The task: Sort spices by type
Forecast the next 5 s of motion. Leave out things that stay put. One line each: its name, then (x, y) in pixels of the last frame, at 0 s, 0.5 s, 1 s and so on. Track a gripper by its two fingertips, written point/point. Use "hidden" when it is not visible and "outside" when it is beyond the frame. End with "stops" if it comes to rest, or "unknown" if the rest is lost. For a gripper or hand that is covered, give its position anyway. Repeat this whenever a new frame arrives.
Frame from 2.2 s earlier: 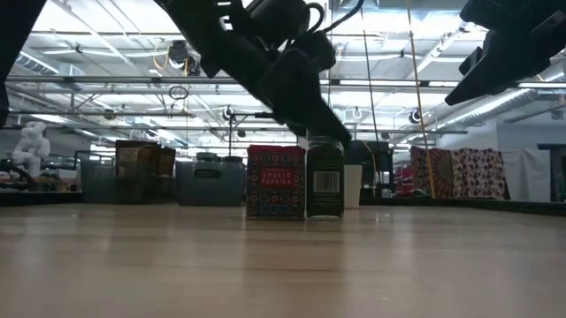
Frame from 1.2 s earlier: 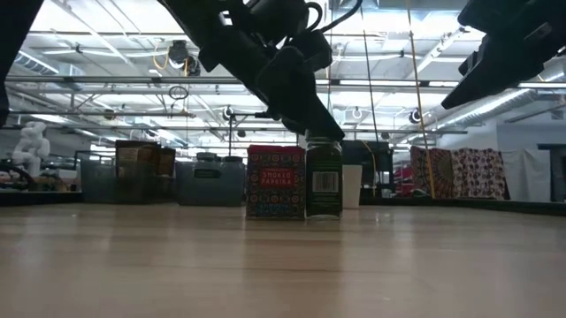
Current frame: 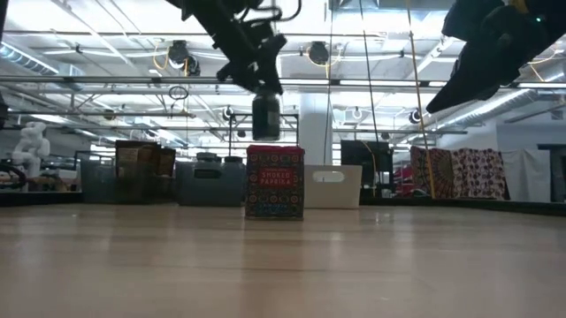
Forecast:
glass spice jar with green label: (266, 114) (240, 135) (233, 159) (231, 169) (230, 175) stops
robot's left gripper: (271, 96)/(284, 92) (239, 120)/(255, 118) (232, 135)/(248, 134) (230, 153)/(247, 154) (226, 156)/(246, 158) (227, 154)/(248, 155) (264, 114)/(278, 108) (285, 81)/(276, 61) (285, 113)/(275, 95) (285, 155)/(282, 142) (281, 182)/(277, 179)

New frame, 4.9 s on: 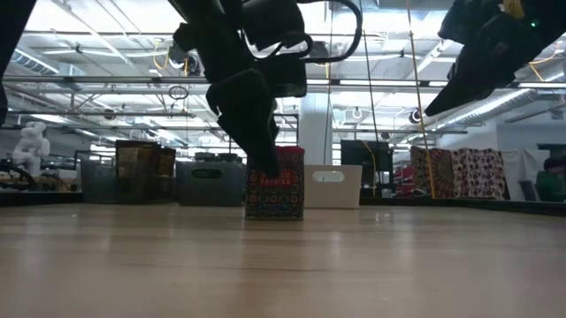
red patterned smoked paprika tin: (275, 182) (277, 178) (287, 163) (301, 159) (314, 155) (324, 153) (316, 165) (310, 177) (310, 185) stops
robot's left gripper: (280, 183)/(276, 181) (280, 180)/(278, 178) (295, 150)/(295, 147) (320, 84)/(326, 80) (324, 120)/(330, 119) (321, 150)/(326, 151) (311, 163)/(315, 165) (306, 165)/(311, 169) (308, 165)/(313, 169) (328, 119)/(335, 123) (300, 33)/(301, 20)
robot's right gripper: (426, 114)/(426, 114) (427, 115)/(427, 115) (427, 116)/(427, 116) (427, 116)/(427, 116) (429, 115)/(429, 115) (428, 113)/(428, 113) (428, 113)/(428, 113) (428, 113)/(428, 113) (428, 112)/(428, 112) (429, 111)/(429, 111) (409, 75)/(409, 75)

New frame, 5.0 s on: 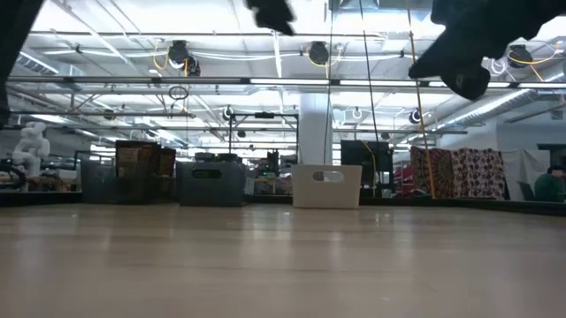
red patterned smoked paprika tin: hidden hidden hidden hidden hidden hidden hidden hidden (47, 83) (247, 43) (291, 82)
robot's left gripper: (300, 33)/(301, 20) (157, 1)/outside outside outside outside outside outside outside (4, 82)/outside (245, 48)/(250, 24) (288, 79)/(295, 69)
robot's right gripper: (409, 75)/(409, 75) (414, 61)/(414, 61) (412, 58)/(412, 58) (402, 44)/(402, 44) (399, 48)/(399, 48) (399, 49)/(399, 49) (399, 50)/(399, 50) (400, 51)/(400, 51) (405, 63)/(405, 63) (397, 57)/(397, 57) (367, 64)/(367, 64)

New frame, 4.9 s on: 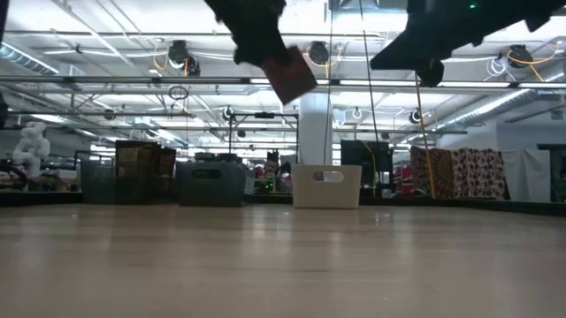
red patterned smoked paprika tin: (288, 75) (300, 112) (311, 148) (312, 173) (311, 185) stops
robot's left gripper: (283, 71)/(290, 60) (303, 112)/(308, 106) (317, 140)/(320, 137) (310, 166)/(314, 166) (306, 168)/(310, 171) (307, 155)/(311, 161) (320, 103)/(321, 89) (397, 56)/(395, 27) (533, 45)/(557, 1) outside outside
robot's right gripper: (371, 65)/(371, 65) (355, 82)/(355, 82) (354, 95)/(354, 95) (353, 103)/(353, 103) (353, 105)/(353, 105) (354, 104)/(354, 104) (384, 96)/(384, 96) (442, 60)/(442, 60) (521, 57)/(521, 57) outside outside

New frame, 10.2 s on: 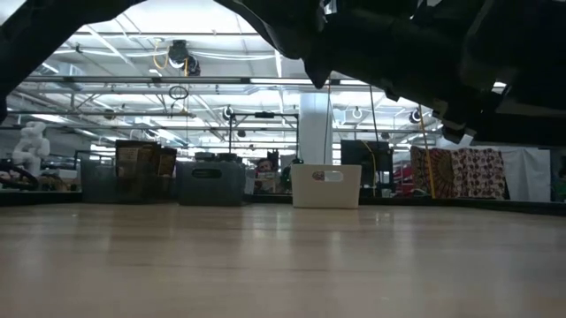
red patterned smoked paprika tin: hidden hidden hidden hidden hidden (564, 184) (564, 184) (563, 184) (561, 184) (559, 183) (550, 179)
robot's left gripper: outside outside outside outside outside outside outside outside outside outside (536, 156)/(547, 141)
robot's right gripper: outside outside outside outside outside outside outside (564, 132)/(564, 132) (507, 86)/(507, 86) (505, 81)/(505, 81) (494, 71)/(494, 71)

